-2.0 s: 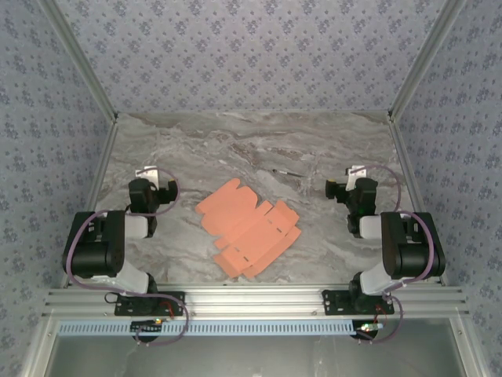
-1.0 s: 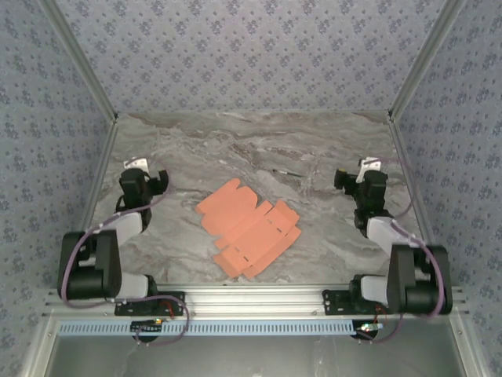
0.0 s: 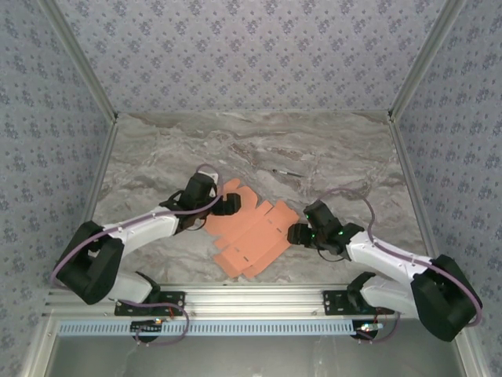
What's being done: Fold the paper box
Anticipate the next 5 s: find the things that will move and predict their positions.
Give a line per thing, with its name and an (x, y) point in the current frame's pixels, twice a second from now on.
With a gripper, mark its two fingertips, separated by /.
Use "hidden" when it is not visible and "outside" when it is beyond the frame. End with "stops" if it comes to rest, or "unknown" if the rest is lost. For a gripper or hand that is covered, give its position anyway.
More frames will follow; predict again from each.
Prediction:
orange paper box blank: (248, 228) (254, 216) (248, 203) (245, 201) (240, 204) (243, 208) (244, 198) (246, 193) (248, 193) stops
robot's left gripper: (215, 200)/(237, 200) (217, 190)/(239, 191) (227, 140)/(248, 160) (239, 157)/(248, 185) (252, 165)/(253, 181) (253, 176)/(253, 176) (241, 169)/(241, 169) (238, 165)/(238, 165) (238, 163)/(238, 163) (236, 159)/(238, 169) (237, 168)/(238, 174)
robot's right gripper: (291, 235)/(307, 238) (291, 227)/(293, 227) (282, 185)/(282, 184) (277, 180)/(277, 180) (276, 183)/(276, 182) (276, 183)/(277, 181) (287, 181)/(298, 166) (282, 182)/(287, 171) (283, 177)/(284, 177) stops

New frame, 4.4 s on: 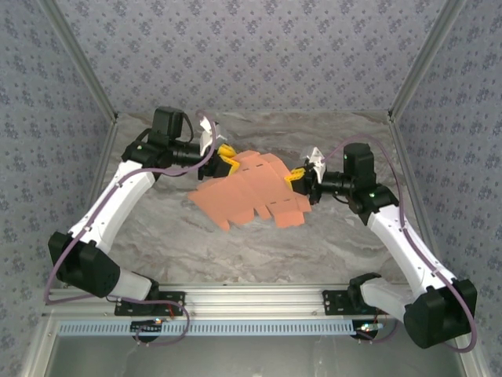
orange paper box blank: (251, 191) (251, 191) (250, 191) (248, 186) (247, 183) (252, 188) (257, 195) (262, 201) (265, 203) stops
robot's left gripper: (237, 158)/(239, 165) (236, 166)/(238, 175) (239, 171)/(239, 172) (243, 163)/(243, 163) (244, 158)/(244, 159) (245, 168)/(245, 168) (220, 168)/(231, 169) (245, 192)/(255, 197) (263, 200)/(269, 203) (266, 203)/(270, 205) (267, 202)/(268, 202)
robot's right gripper: (285, 179)/(285, 179) (287, 179)/(287, 179) (287, 176)/(287, 176) (287, 164)/(287, 164) (283, 157)/(284, 157) (287, 166)/(288, 165) (283, 183)/(283, 183) (288, 176)/(288, 176) (292, 180)/(292, 179) (293, 181)/(293, 181) (286, 181)/(287, 181)

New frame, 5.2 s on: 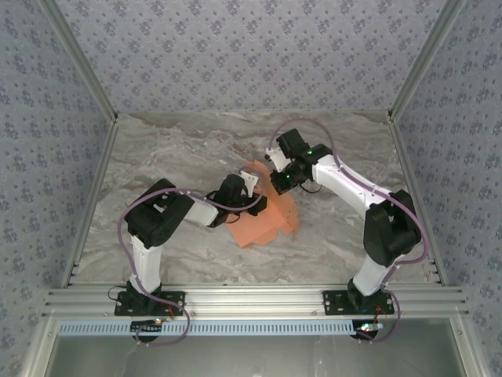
robot's left gripper: (267, 201)/(268, 201) (265, 199)/(266, 199) (256, 198)/(261, 199) (226, 188)/(234, 187) (218, 189)/(227, 187) (238, 184)/(249, 188) (244, 178)/(255, 186) (247, 182)/(256, 188) (237, 179)/(249, 185) (248, 182)/(256, 187) (252, 184)/(259, 190)
robot's right gripper: (277, 186)/(277, 185) (268, 187)/(268, 187) (276, 176)/(276, 176) (279, 177)/(279, 177) (277, 174)/(277, 173) (287, 174)/(288, 174) (288, 180)/(288, 180) stops

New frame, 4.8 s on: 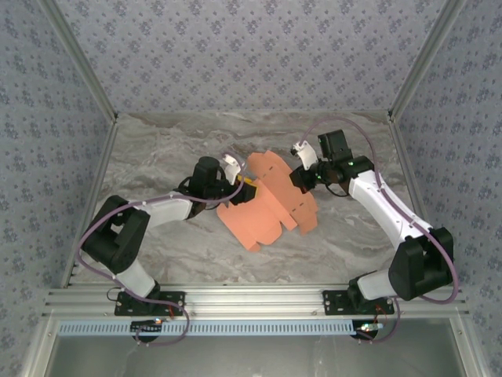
orange paper box blank: (267, 201) (267, 202) (266, 203) (266, 207) (264, 209) (263, 210) (262, 212) (267, 212) (271, 211) stops
robot's left gripper: (252, 183)/(258, 188) (257, 188)/(263, 195) (260, 191)/(267, 198) (252, 179)/(260, 187) (254, 169)/(262, 176) (262, 167)/(267, 172) (269, 173)/(273, 179) (259, 175)/(265, 183) (193, 162)/(206, 162) (209, 177)/(220, 178) (224, 180)/(233, 183)
robot's right gripper: (291, 177)/(291, 177) (287, 180)/(287, 180) (287, 183)/(287, 183) (288, 184)/(288, 184) (284, 186)/(284, 185) (283, 186)/(283, 185) (282, 184)/(282, 184) (285, 183)/(285, 183) (281, 181)/(281, 181) (276, 181)/(276, 181) (279, 179)/(279, 178)

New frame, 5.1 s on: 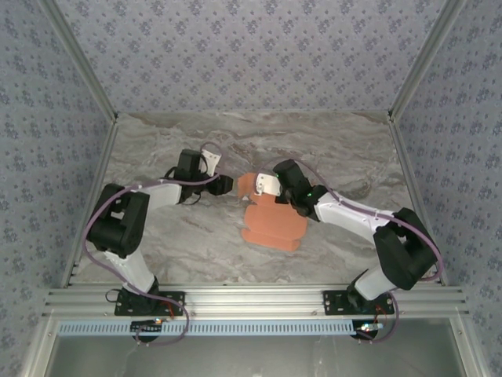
robot's left gripper: (223, 179)/(233, 182) (237, 175)/(246, 185) (249, 177)/(255, 188) (254, 180)/(256, 183) (254, 183)/(254, 183) (252, 184)/(252, 184) (250, 184)/(250, 184) (239, 171)/(244, 178) (214, 175)/(223, 179) (205, 174)/(215, 175) (215, 182)/(224, 183)
robot's right gripper: (279, 179)/(280, 179) (278, 181)/(278, 181) (277, 185)/(277, 185) (277, 185)/(277, 184) (280, 184)/(284, 176) (287, 188)/(291, 181) (288, 188)/(288, 188) (289, 186)/(289, 186) (288, 183)/(288, 183) (284, 186)/(284, 186) (283, 183)/(283, 183)

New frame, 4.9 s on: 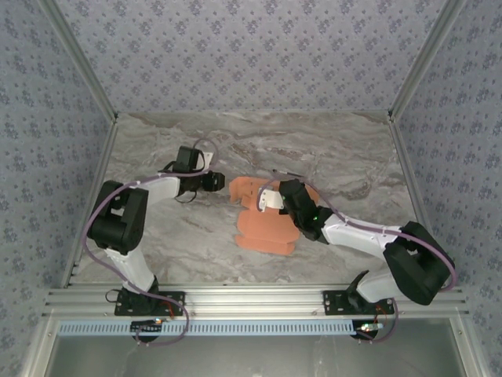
robot's left gripper: (213, 181)/(223, 181) (226, 181)/(235, 184) (235, 185)/(243, 189) (241, 187)/(249, 192) (244, 189)/(252, 195) (249, 189)/(254, 195) (251, 187)/(256, 193) (253, 187)/(257, 193) (255, 185)/(259, 190) stops

